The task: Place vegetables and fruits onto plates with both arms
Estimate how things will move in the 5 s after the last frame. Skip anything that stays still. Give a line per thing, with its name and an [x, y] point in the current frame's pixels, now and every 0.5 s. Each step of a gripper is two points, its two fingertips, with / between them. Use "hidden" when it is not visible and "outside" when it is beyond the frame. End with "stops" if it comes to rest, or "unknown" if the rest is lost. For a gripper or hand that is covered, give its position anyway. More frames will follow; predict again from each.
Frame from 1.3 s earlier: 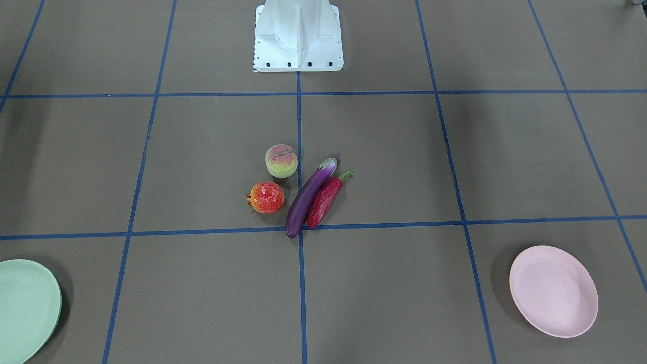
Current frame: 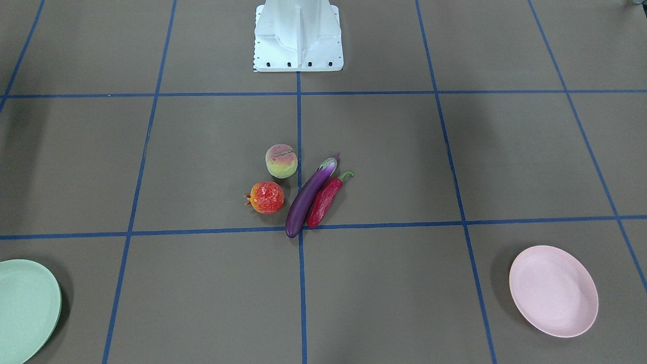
red chili pepper: [327, 199] [327, 199] [327, 199] [327, 199] [327, 199] [327, 199] [326, 199] [326, 200] [326, 200] [333, 206] [350, 220]
robot's left gripper: outside outside/[643, 153] [622, 181]/[579, 165] [520, 185]/[481, 174] [419, 193]/[380, 187] [364, 215]/[327, 211] [349, 213]/[315, 210] [343, 211]/[312, 207] [336, 209]/[315, 207] [331, 204]/[310, 201] [327, 207]/[315, 206]

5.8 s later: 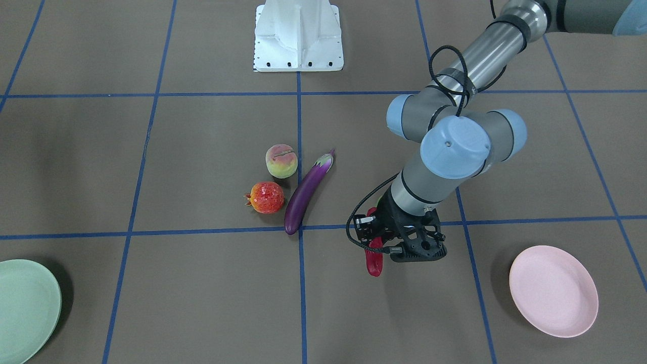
red chili pepper: [375, 240] [420, 255] [464, 271] [509, 286] [562, 297] [570, 300] [574, 302] [571, 302] stops
red pomegranate: [266, 197] [266, 197] [266, 197] [266, 197] [266, 197] [266, 197] [266, 197] [266, 197] [264, 198] [254, 200] [219, 208]
robot's left gripper: [375, 243]/[362, 244] [420, 259]/[405, 259] [454, 269]/[440, 269] [509, 288]/[494, 289] [564, 303]/[549, 304] [589, 309]/[572, 311] [587, 309]/[564, 310] [600, 308]/[553, 309] [600, 308]/[552, 310] [583, 310]/[535, 311] [517, 287]/[472, 286]
robot's right gripper: outside [109, 164]/[66, 165] [200, 168]/[159, 165] [247, 193]/[207, 184] [275, 213]/[237, 202] [285, 211]/[249, 200] [287, 209]/[251, 199] [285, 208]/[250, 196] [282, 205]/[250, 194] [277, 207]/[249, 197] [244, 211]/[212, 199]

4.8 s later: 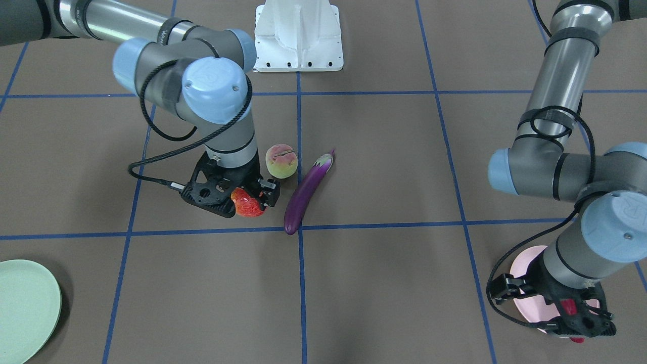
purple eggplant: [307, 192] [307, 192] [307, 192] [307, 192] [306, 192] [306, 193] [312, 200] [333, 212] [383, 235] [437, 257] [517, 282]
red pomegranate: [248, 201] [165, 220] [82, 239] [45, 258] [21, 277] [2, 294] [3, 299] [5, 302] [12, 302] [19, 301] [25, 299]
robot's left gripper: [544, 301]/[498, 300] [444, 250]/[401, 250] [352, 209]/[311, 208] [328, 209]/[289, 208] [321, 211]/[284, 209] [316, 207]/[282, 205] [307, 211]/[291, 210] [323, 227]/[305, 227] [360, 250]/[341, 248] [442, 280]/[422, 278] [536, 314]/[515, 313]
robot's right gripper: [262, 207]/[232, 196] [190, 227]/[154, 217] [98, 245]/[58, 239] [44, 266]/[2, 264] [22, 294]/outside [12, 300]/outside [15, 304]/outside [24, 308]/outside [43, 302]/[1, 302] [53, 302]/outside [88, 280]/[36, 278]

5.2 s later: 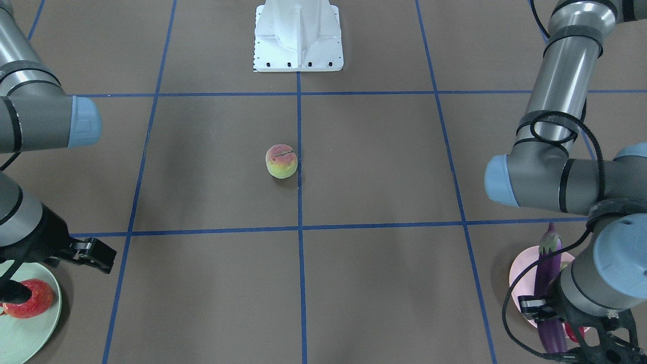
pink-green peach: [281, 161] [281, 161] [281, 161] [281, 161] [281, 161] [281, 161] [281, 161] [277, 161] [264, 163] [250, 165] [242, 167]
robot's left gripper: [558, 318]/[537, 318] [566, 312]/[546, 312] [556, 307]/[536, 306] [569, 309]/[529, 307] [575, 313]/[525, 309] [569, 291]/[517, 285] [576, 263]/[524, 256] [583, 250]/[531, 243] [597, 221]/[545, 214] [602, 172]/[554, 166] [611, 147]/[564, 141]
robot's right gripper: [109, 268]/[61, 263] [158, 240]/[115, 232] [195, 212]/[155, 204] [231, 186]/[194, 179] [270, 164]/[233, 158] [297, 164]/[261, 157] [300, 165]/[265, 157] [297, 166]/[263, 158] [297, 165]/[266, 158] [286, 161]/[253, 154] [216, 186]/[178, 181]

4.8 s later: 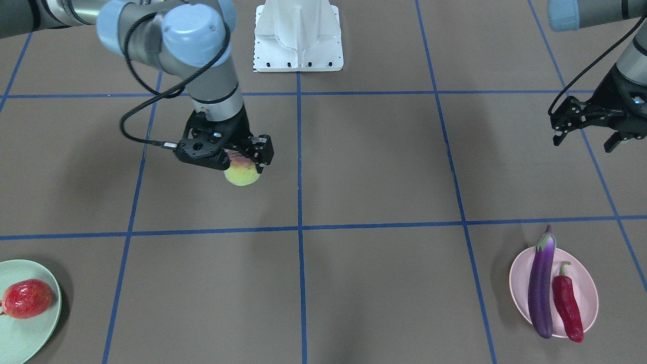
pink-green peach: [242, 167] hidden hidden hidden hidden hidden hidden hidden hidden hidden [0, 329]
robot's left gripper: [605, 149]/[558, 143] [636, 148]/[587, 139] outside/[605, 133] outside/[607, 131] outside/[606, 131] outside/[606, 132] outside/[606, 133] outside/[607, 132] outside/[626, 120] outside outside
robot's right gripper: [249, 174]/[213, 167] [143, 211]/[100, 210] [19, 282]/outside outside outside outside outside outside outside outside outside

